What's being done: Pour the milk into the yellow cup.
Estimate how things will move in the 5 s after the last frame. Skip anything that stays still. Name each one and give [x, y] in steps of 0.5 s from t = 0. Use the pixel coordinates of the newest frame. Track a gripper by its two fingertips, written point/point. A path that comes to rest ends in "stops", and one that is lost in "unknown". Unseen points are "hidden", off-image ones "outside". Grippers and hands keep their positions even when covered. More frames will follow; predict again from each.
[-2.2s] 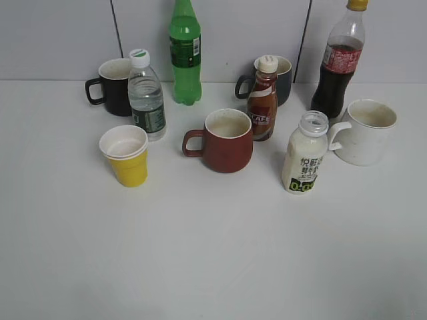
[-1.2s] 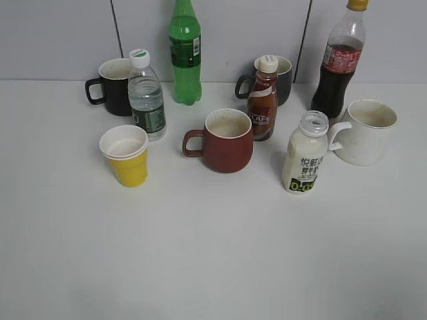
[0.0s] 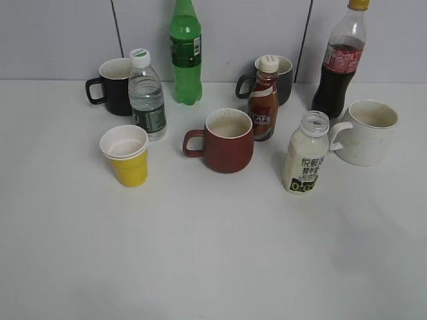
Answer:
yellow paper cup: [125, 155] [125, 155] [125, 155] [125, 154] [125, 153] [125, 150] [125, 147] [122, 138] [123, 139] [126, 140] [144, 124]
white milk bottle: [305, 153] [305, 153] [305, 153] [305, 153] [305, 153] [306, 153] [304, 152] [304, 151] [304, 151] [306, 148] [290, 109]
robot's left gripper: outside outside [45, 131]/[60, 133] [77, 177]/[99, 184] [110, 159]/[139, 175] [125, 144]/[150, 158] [131, 145]/[146, 153] [128, 135]/[143, 143] [131, 136]/[146, 146] [133, 137]/[147, 147] [155, 120]/[169, 131]
robot's right gripper: outside [410, 62]/outside [326, 117]/[356, 109] [302, 171]/[339, 157] [299, 183]/[334, 170] [299, 182]/[334, 169] [287, 154]/[321, 142] [281, 159]/[313, 150] [282, 165]/[307, 159] [284, 163]/[308, 156] [266, 123]/[290, 110]

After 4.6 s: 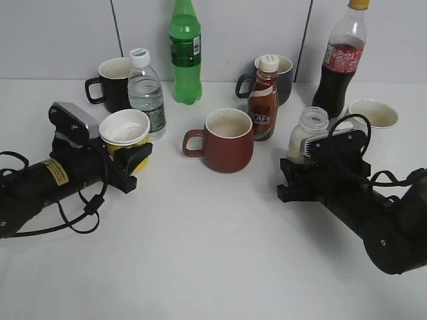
yellow paper cup: [126, 141] [148, 124] [175, 129] [200, 149] [204, 157] [207, 160] [208, 163] stops
white milk bottle: [306, 148] [286, 106] [252, 84] [241, 89] [236, 96] [236, 100] [236, 103] [236, 105] [236, 105] [236, 103] [236, 100]
robot's left gripper: [134, 137]/[149, 147] [156, 120]/[171, 131] [188, 129]/[202, 141] [209, 148]/[222, 163] [212, 155]/[225, 171] [216, 158]/[228, 175] [215, 162]/[226, 179] [216, 166]/[227, 184] stops
robot's right gripper: [285, 162]/[308, 155] [263, 121]/[286, 107] [234, 102]/[250, 77] [231, 104]/[239, 74] [233, 104]/[237, 74] [234, 104]/[235, 74] [235, 103]/[235, 74] [236, 103]/[235, 74] [236, 101]/[234, 72] stops

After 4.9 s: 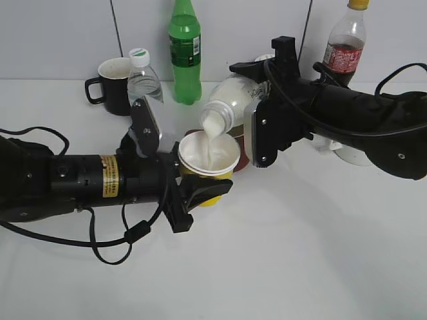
yellow paper cup: [209, 167] [210, 162] [198, 150] [152, 135] [133, 140] [139, 151] stops
white milk bottle: [236, 102] [236, 95] [250, 76] [289, 68] [309, 97] [312, 121] [308, 128] [304, 135] [300, 141] stops
robot's left gripper: [217, 166]/[227, 184] [218, 165]/[228, 183] [218, 151]/[230, 167] [160, 137]/[172, 148] [138, 144]/[152, 152] [147, 150]/[160, 158] [141, 157]/[162, 170] [126, 159]/[150, 172] [112, 157]/[137, 171] [70, 136]/[102, 148] [8, 123]/[50, 125]
robot's right gripper: [237, 98]/[235, 69] [237, 97]/[237, 68] [238, 93]/[247, 63] [268, 82]/[292, 66] [290, 128]/[315, 121] [288, 139]/[312, 132] [285, 143]/[309, 136] [278, 152]/[301, 146] [277, 156]/[303, 149] [290, 168]/[317, 161] [336, 203]/[368, 193]

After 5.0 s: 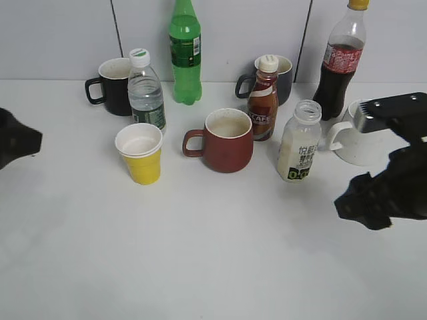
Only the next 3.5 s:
robot's left gripper: outside/[38, 135] outside outside stops
robot's right gripper: [343, 207]/[376, 197] outside outside outside outside outside stops

